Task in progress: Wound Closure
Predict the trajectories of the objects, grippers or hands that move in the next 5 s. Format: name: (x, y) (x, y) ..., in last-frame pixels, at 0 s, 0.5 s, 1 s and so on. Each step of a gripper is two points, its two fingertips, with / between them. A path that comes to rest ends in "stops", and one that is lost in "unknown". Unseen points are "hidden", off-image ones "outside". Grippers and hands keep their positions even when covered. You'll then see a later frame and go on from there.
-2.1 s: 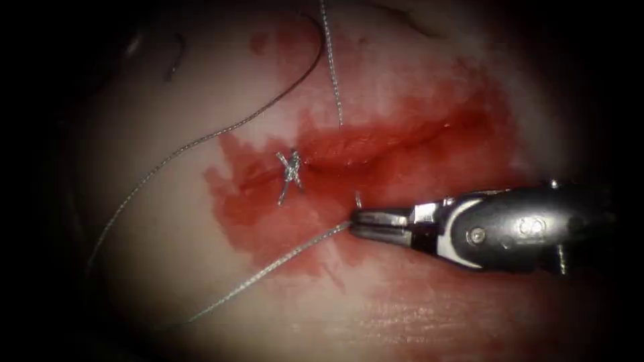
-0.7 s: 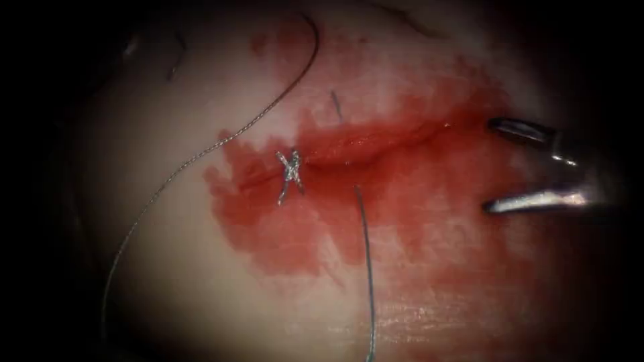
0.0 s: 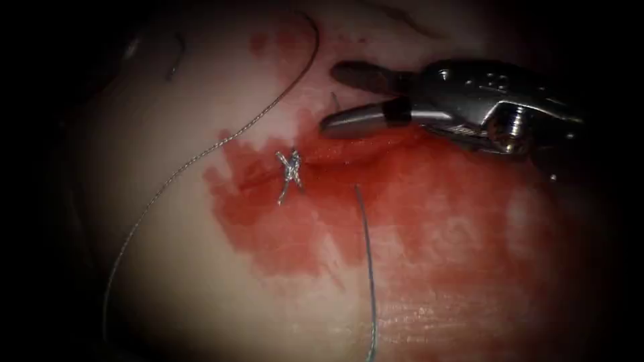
grey suture thread: (252, 206) (252, 206) (253, 206) (253, 204) (252, 202) (250, 201) (248, 201) (275, 202) (368, 206) stops
left gripper: outside outside outside outside outside outside outside outside outside (153, 157)/(158, 254) (282, 308)/(268, 361)
right gripper: (331, 71)/(321, 126) (330, 106)/(328, 117) (342, 68)/(341, 78) (337, 49)/(336, 59) (332, 31)/(330, 40) (328, 13)/(324, 38) (333, 3)/(324, 63) (364, 24)/(363, 92) (393, 60)/(395, 131) (388, 74)/(390, 147) (385, 84)/(387, 157)

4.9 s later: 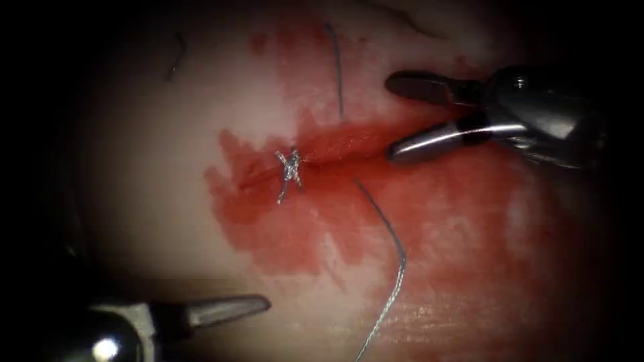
grey suture thread: (368, 206) (368, 206) (368, 206) (355, 206) (348, 206) (342, 206) (337, 206) (341, 198) (342, 174) (350, 172) (357, 177)
left gripper: (270, 303)/(257, 361) (329, 331)/(312, 361) outside (344, 288)/(344, 295) (342, 276)/(342, 284) (338, 261)/(338, 270) (335, 246)/(335, 256) (332, 232)/(334, 245) (306, 191)/(315, 240) (283, 195)/(294, 252) (261, 212)/(272, 264)
right gripper: (385, 82)/(388, 155) (381, 92)/(383, 165) (380, 94)/(380, 166) (387, 93)/(387, 168) (383, 109)/(387, 191) (375, 129)/(385, 219) (368, 150)/(383, 247) (360, 170)/(364, 201) (387, 141)/(388, 155) (412, 134)/(413, 148) (427, 137)/(428, 151)

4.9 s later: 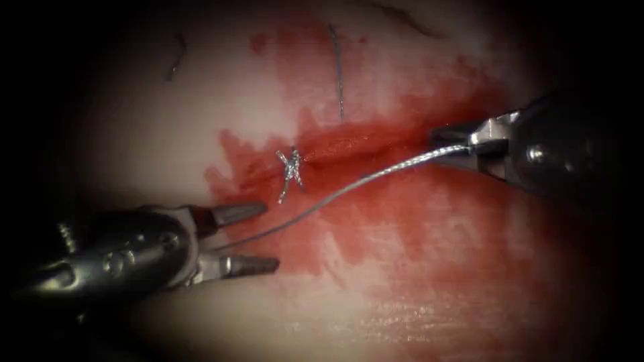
grey suture thread: (357, 176) (355, 179) (356, 179) (357, 176) (361, 157) (369, 156) (377, 161) (382, 166) (367, 156) (347, 166) (331, 178)
left gripper: (267, 208)/(279, 264) (246, 226)/(250, 253) (234, 233)/(235, 245) (225, 202)/(225, 215) (246, 154)/(246, 168) (290, 159)/(291, 170) (338, 177)/(340, 185) (362, 223)/(363, 237) (321, 197)/(321, 213) (266, 136)/(266, 153) (307, 118)/(307, 133)
right gripper: (429, 136)/(430, 150) (418, 147)/(419, 161) (446, 124)/(455, 201) (462, 101)/(467, 141) (387, 164)/(388, 175) (346, 167)/(346, 180) (316, 151)/(316, 167) (311, 121)/(311, 136) (293, 127)/(287, 176) (299, 145)/(299, 212) (276, 170)/(277, 239)

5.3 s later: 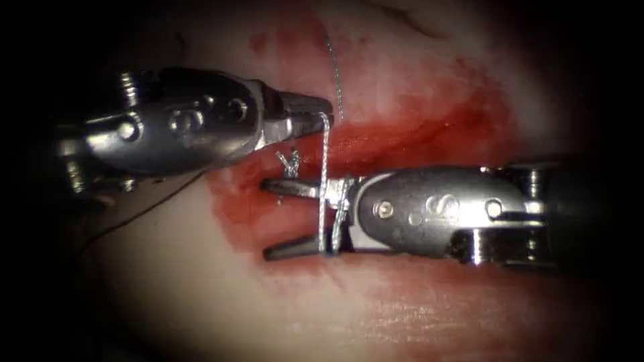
grey suture thread: (322, 186) (333, 186) (346, 176) (360, 158) (366, 152) (364, 148) (363, 148) (352, 147) (308, 136) (297, 116) (326, 118)
left gripper: (331, 107)/(331, 122) (328, 126)/(328, 139) (327, 149)/(327, 161) (327, 175)/(328, 187) (333, 177)/(334, 189) (336, 171)/(336, 184) (334, 168)/(334, 182) (318, 151)/(318, 165) (284, 89)/(284, 103) outside outside
right gripper: (262, 185)/(265, 254) (263, 172)/(270, 248) (284, 145)/(285, 213) (317, 108)/(306, 160) (334, 97)/(320, 138) (331, 95)/(315, 134) (328, 110)/(319, 132) (327, 117)/(325, 128) (327, 127)/(322, 137) (328, 172)/(321, 182) (342, 196)/(335, 206)

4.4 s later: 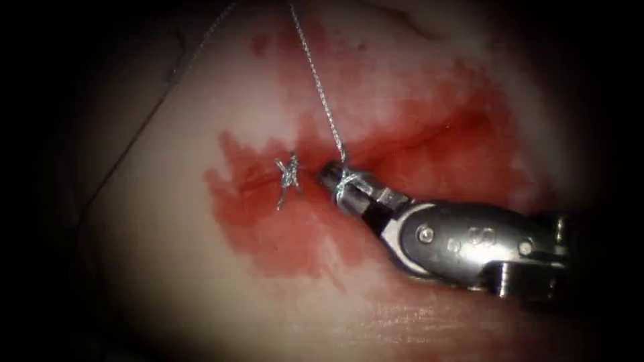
grey suture thread: (292, 116) (320, 118) (335, 117) (328, 112) (351, 109) (356, 109) (343, 116) (345, 131) (334, 106) (332, 131) (352, 131)
left gripper: outside outside outside outside outside outside outside outside (204, 34)/(204, 46) (241, 178)/(243, 193) (331, 166)/(331, 179)
right gripper: (325, 167)/(318, 177) (339, 191)/(332, 201) (341, 203)/(332, 213) (322, 195)/(313, 206) (362, 187)/(354, 198) (365, 188)/(357, 199) (352, 202)/(344, 213) (399, 212)/(375, 309) (312, 147)/(297, 236) (290, 82)/(281, 134) (273, 68)/(281, 108)

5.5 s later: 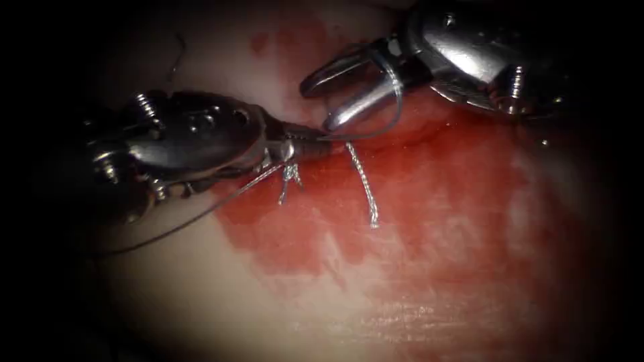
grey suture thread: (332, 151) (329, 148) (328, 146) (329, 148) (330, 149) (323, 148) (319, 145) (326, 152) (334, 158) (348, 184) (349, 203)
left gripper: (330, 137)/(331, 149) (329, 135)/(329, 147) (326, 135)/(326, 147) (322, 138)/(322, 150) (319, 141)/(319, 153) (317, 144)/(317, 156) (316, 153)/(316, 165) (321, 187)/(321, 199) (326, 222)/(327, 234) (337, 288)/(339, 300) outside
right gripper: (302, 90)/(325, 127) (325, 155)/(356, 183) (343, 198)/(379, 218) (351, 208)/(390, 223) (359, 214)/(400, 224) (348, 208)/(379, 214) (344, 186)/(356, 190) (340, 178)/(350, 183) (336, 169)/(344, 177) (340, 142)/(347, 150) (338, 114)/(345, 123)

